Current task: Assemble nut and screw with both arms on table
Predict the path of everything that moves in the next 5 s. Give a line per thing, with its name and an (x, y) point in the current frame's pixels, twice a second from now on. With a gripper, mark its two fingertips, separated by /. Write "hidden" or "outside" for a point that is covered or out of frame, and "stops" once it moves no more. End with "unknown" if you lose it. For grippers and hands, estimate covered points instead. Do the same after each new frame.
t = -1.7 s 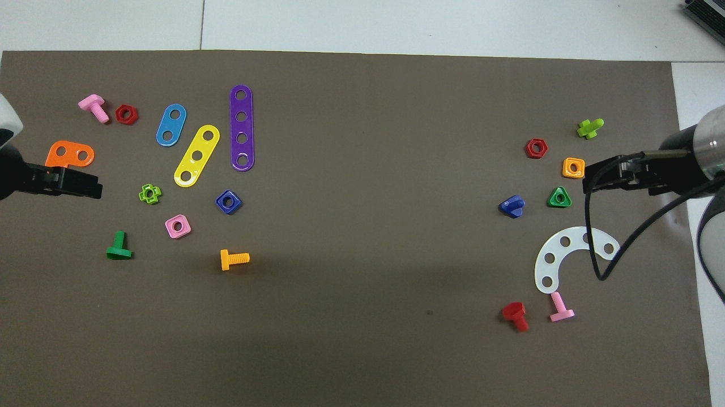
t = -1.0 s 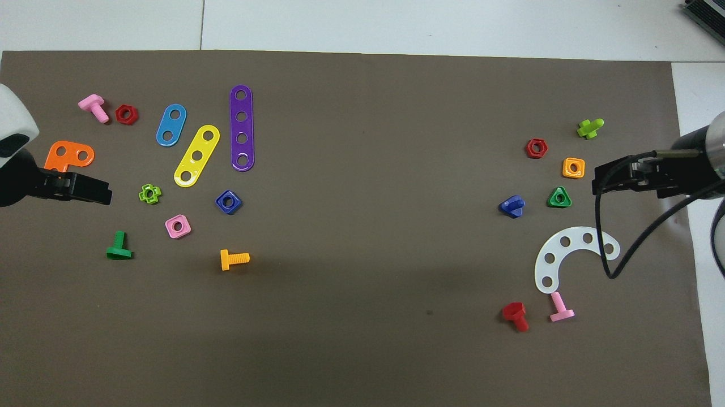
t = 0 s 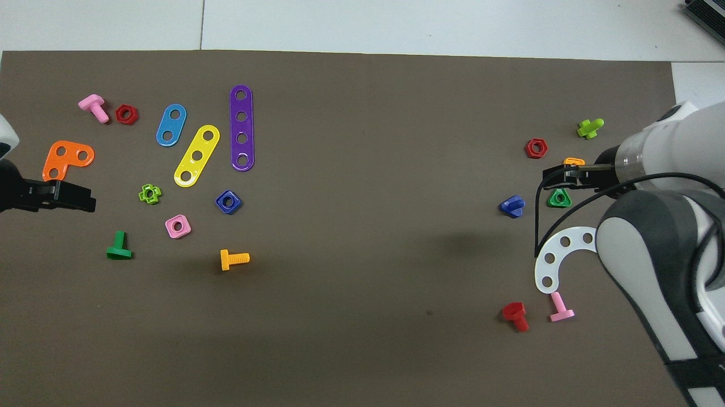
blue triangular-head screw: (512, 207) (512, 207) (512, 207) (512, 207) (504, 206) (471, 212) (432, 225) hidden hidden hidden (360, 245)
robot's left gripper: (87, 204)/(33, 204) (111, 196)/(56, 195) (163, 178)/(115, 175) (176, 185)/(131, 177) (204, 191)/(165, 179) (224, 186)/(191, 169) (238, 191)/(210, 171) (243, 202)/(219, 178) (239, 209)/(217, 184) (235, 211)/(215, 187) (233, 209)/(218, 192)
robot's right gripper: (593, 185)/(547, 183) (555, 181)/(517, 179) (538, 196)/(505, 194) (529, 201)/(506, 201) (518, 198)/(510, 198) (463, 210)/(454, 210) (404, 235)/(396, 233) (380, 235)/(372, 233) (372, 239)/(356, 236) (422, 210)/(382, 197) (502, 188)/(458, 180)

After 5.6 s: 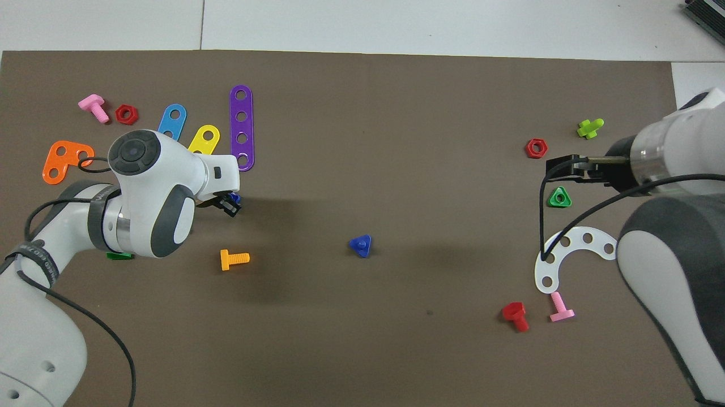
blue square nut: (231, 200) (273, 204) (333, 219) hidden hidden hidden hidden hidden hidden hidden (359, 250)
robot's left gripper: (233, 204)/(218, 193) (279, 200)/(258, 200) (345, 216)/(325, 219) (366, 229)/(346, 231) (378, 241)/(357, 243) (378, 243)/(358, 245) (377, 243)/(356, 245) (370, 245)/(350, 247) (368, 248)/(348, 250) (379, 235)/(339, 240) (282, 165)/(236, 180)
robot's right gripper: (603, 179)/(551, 175) (653, 167)/(598, 162) (637, 171)/(582, 170) stops

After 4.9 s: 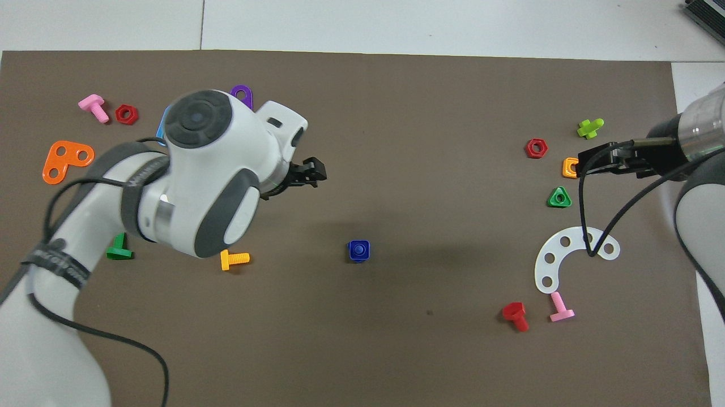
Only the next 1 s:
robot's left gripper: (316, 182)/(271, 194) (175, 149)/(126, 166) (93, 173)/(29, 186)

